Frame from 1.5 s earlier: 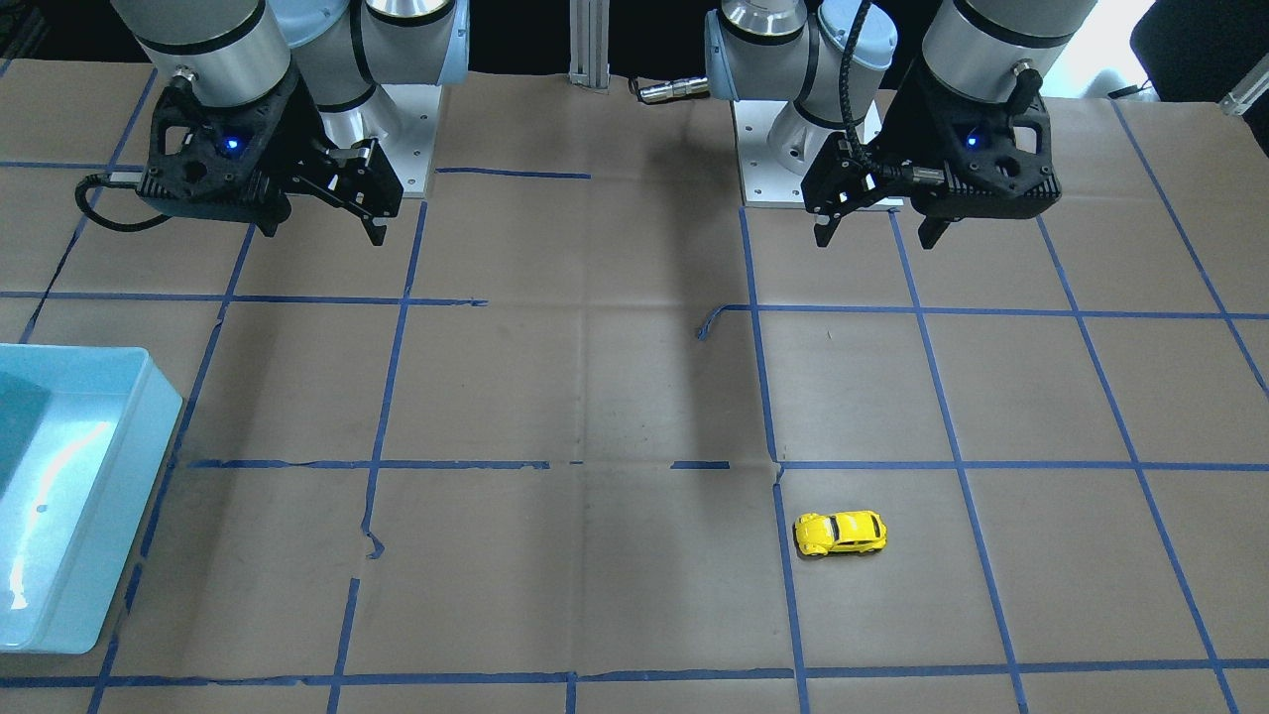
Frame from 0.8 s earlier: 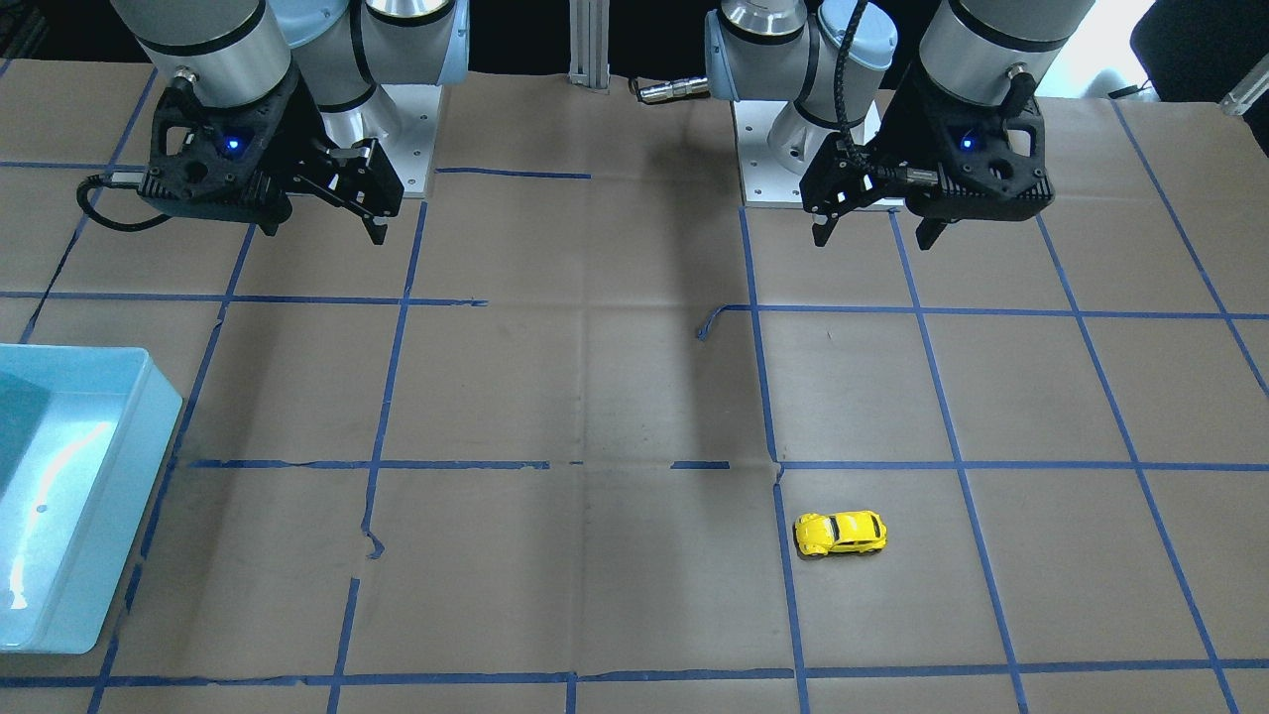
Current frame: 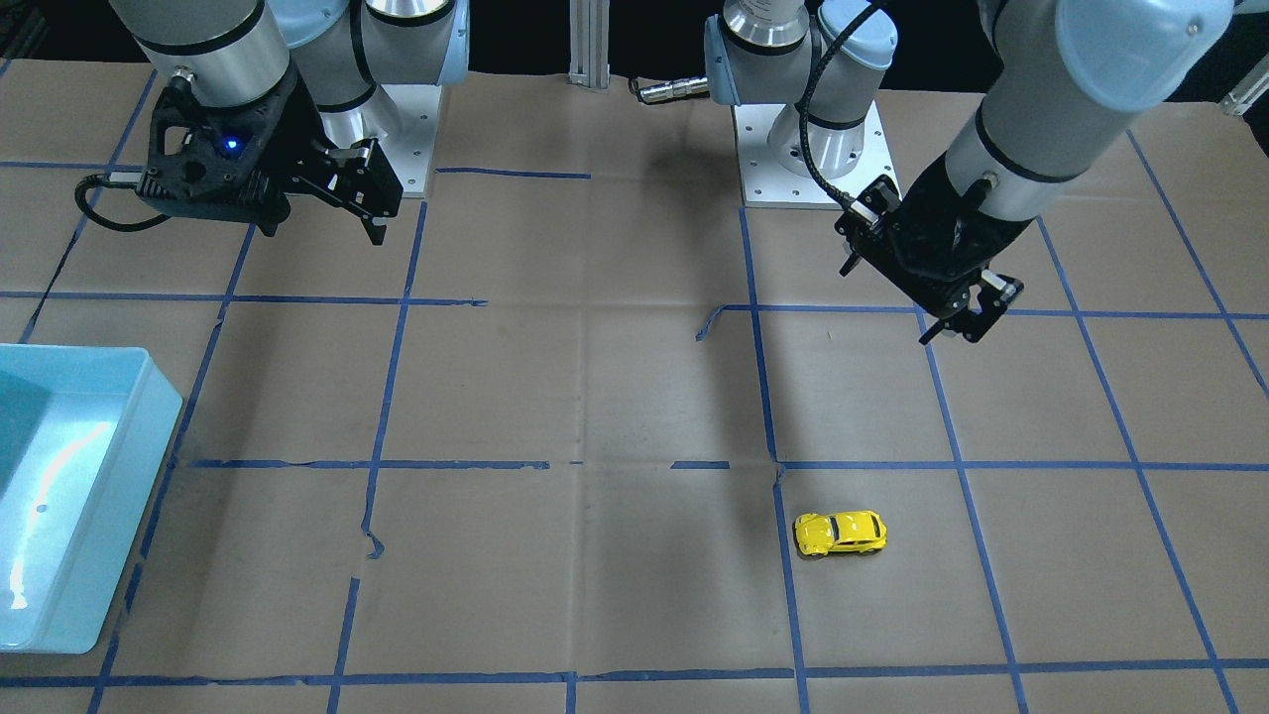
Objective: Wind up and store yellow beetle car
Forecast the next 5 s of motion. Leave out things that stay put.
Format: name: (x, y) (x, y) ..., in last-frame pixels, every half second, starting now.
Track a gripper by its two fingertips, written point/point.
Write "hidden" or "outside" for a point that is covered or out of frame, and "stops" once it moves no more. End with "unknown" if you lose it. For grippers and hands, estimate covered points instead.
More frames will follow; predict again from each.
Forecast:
robot's left gripper: (921, 335)/(849, 273) (893, 481)/(864, 402) (882, 567)/(862, 493) (871, 574)/(852, 503) (858, 561)/(844, 501) (852, 545)/(844, 509) (852, 549)/(845, 515) stops

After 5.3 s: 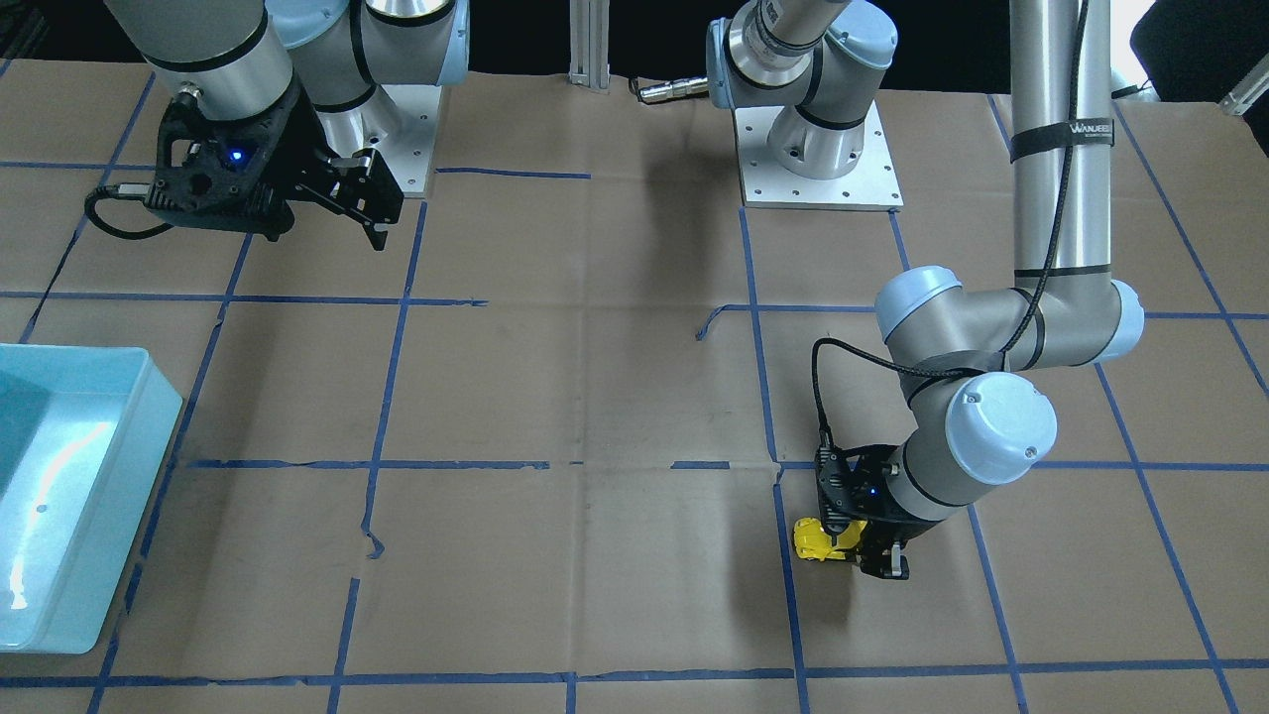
yellow beetle car: (839, 537) (847, 538) (855, 539) (871, 539) (885, 537) (857, 537) (829, 537) (734, 537) (596, 535) (476, 534) (474, 534)
robot's left gripper: (850, 555)/(845, 521) (854, 556)/(849, 522) (867, 555)/(862, 522) (881, 557)/(874, 523) (902, 554)/(896, 520) (911, 554)/(905, 521) (923, 556)/(906, 490) (922, 425)/(873, 361) (961, 294)/(865, 259) (949, 264)/(851, 255) (938, 264)/(840, 255)
robot's right gripper: (378, 243)/(282, 235) (378, 244)/(281, 236) (377, 244)/(280, 236) (378, 243)/(282, 235) (380, 244)/(283, 236) (381, 244)/(284, 235) (382, 243)/(286, 234) (381, 245)/(285, 236) (376, 239)/(278, 230) (379, 221)/(277, 232) (370, 205)/(287, 260)

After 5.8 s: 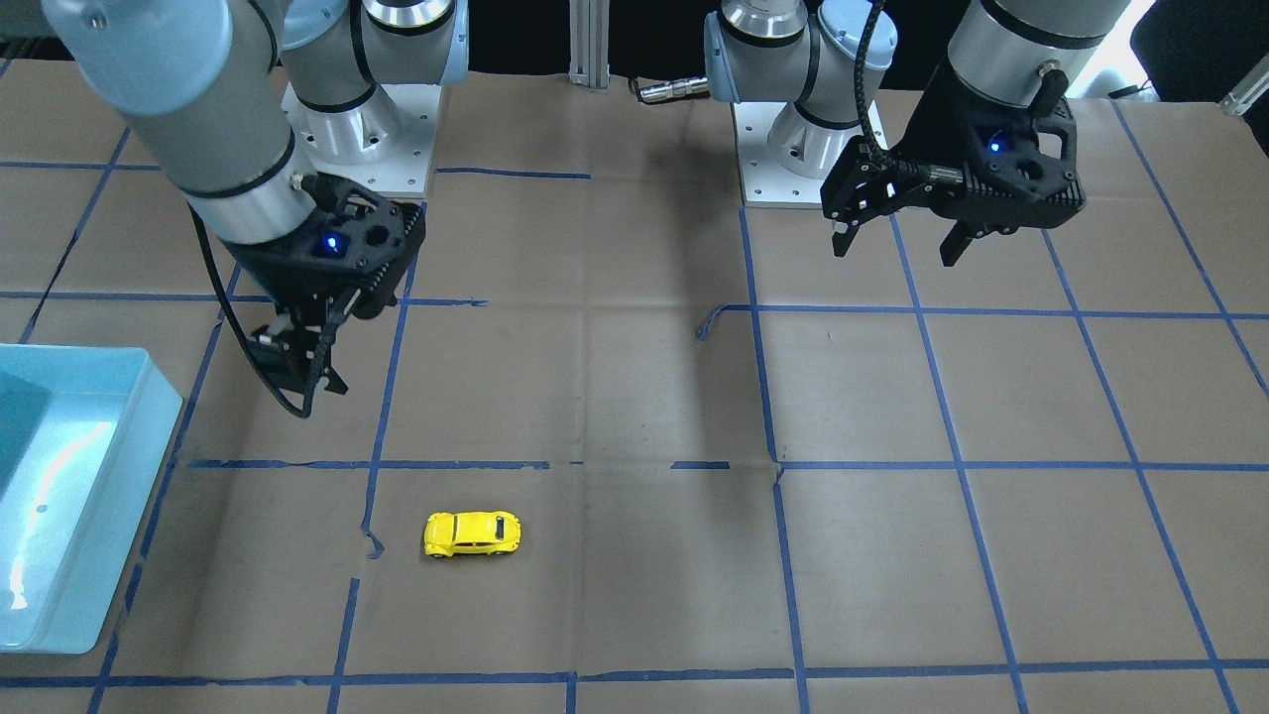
yellow beetle car: (472, 534) (472, 534) (472, 534) (472, 534) (472, 534) (472, 534) (467, 535) (424, 543) (197, 543) hidden hidden
robot's right gripper: (390, 311)/(344, 390) (449, 419)/(425, 501) (491, 490)/(481, 568) (500, 492)/(493, 568) (488, 489)/(480, 565) (486, 490)/(478, 563) (479, 510)/(474, 547) (438, 522)/(430, 563) (219, 524)/(192, 569) (26, 532)/outside outside

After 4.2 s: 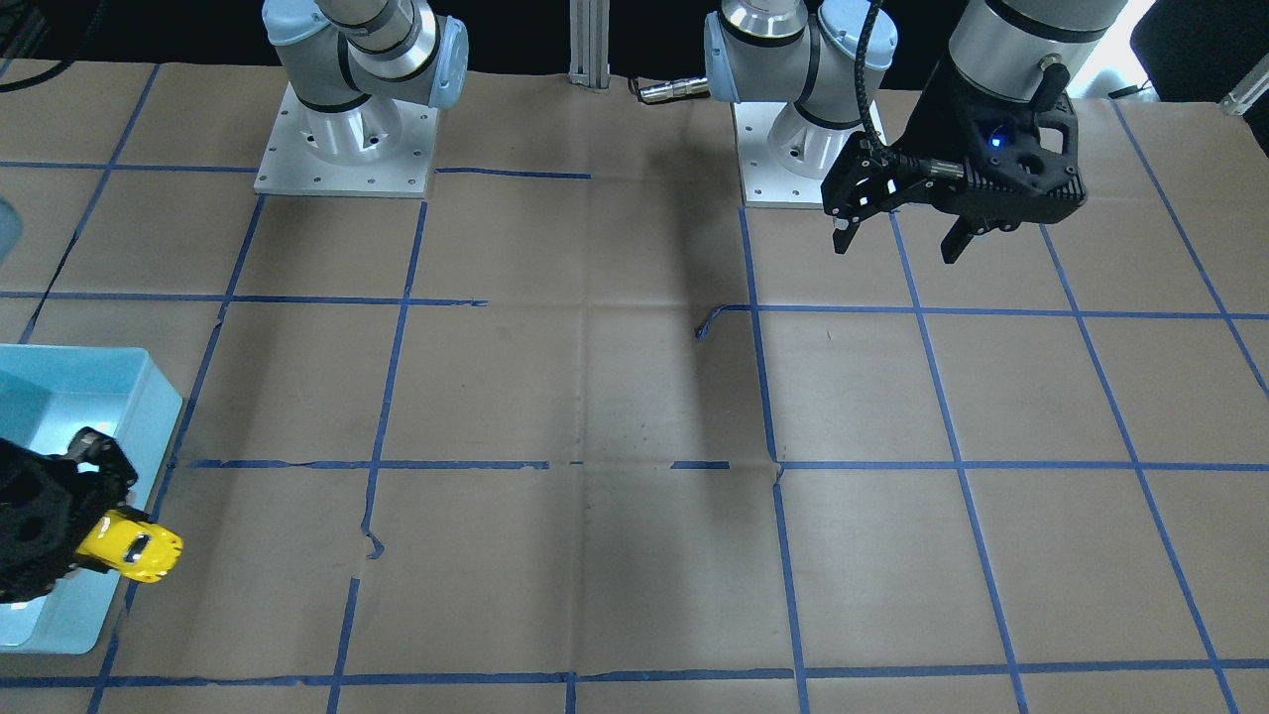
yellow beetle car: (123, 543) hidden hidden hidden (18, 505) (38, 508) stops
robot's right gripper: (141, 520)/(107, 564) outside outside outside (21, 514)/outside (29, 503)/outside outside (29, 372)/outside (207, 274)/(79, 311) (256, 295)/(136, 288) (342, 297)/(237, 276)

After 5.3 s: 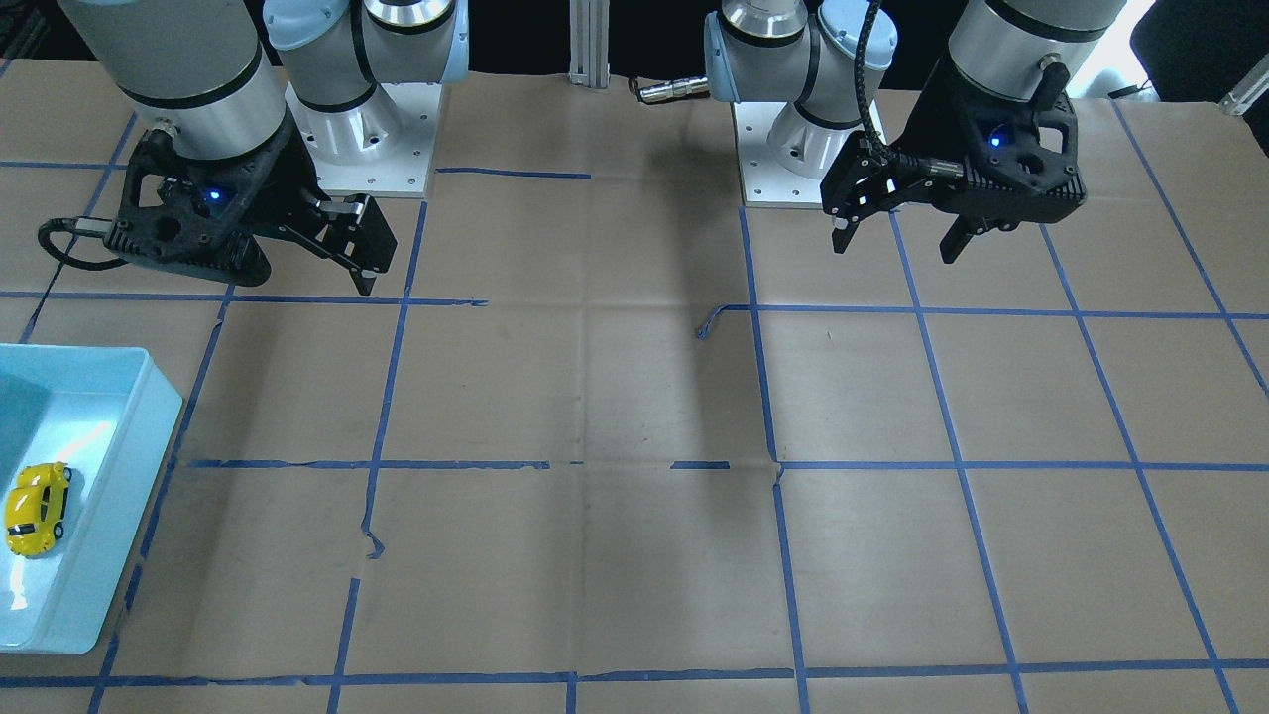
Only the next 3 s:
robot's right gripper: (365, 285)/(262, 266) (364, 276)/(259, 264) (357, 271)/(250, 265) (352, 272)/(245, 268) (359, 276)/(253, 272) (348, 269)/(240, 264) (331, 262)/(222, 257)

